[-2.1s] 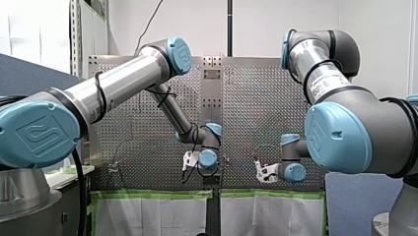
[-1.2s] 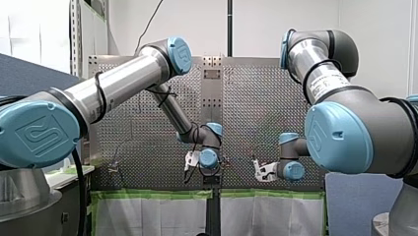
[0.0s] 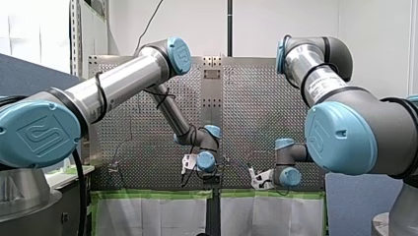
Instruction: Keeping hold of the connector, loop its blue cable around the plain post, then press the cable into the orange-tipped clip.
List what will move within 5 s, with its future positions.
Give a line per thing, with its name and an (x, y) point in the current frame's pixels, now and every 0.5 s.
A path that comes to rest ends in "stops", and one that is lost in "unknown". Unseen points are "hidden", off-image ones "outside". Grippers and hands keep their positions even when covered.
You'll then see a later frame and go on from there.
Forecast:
robot's right gripper: (264, 176) (264, 177) (265, 176) (265, 175) (265, 172) (265, 171) (264, 167) (260, 163) stops

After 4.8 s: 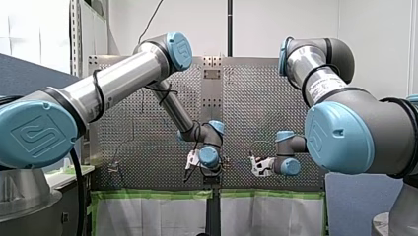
robot's left gripper: (217, 166) (217, 163) (220, 161) (221, 161) (222, 160) (224, 147) (221, 132) (213, 124) stops

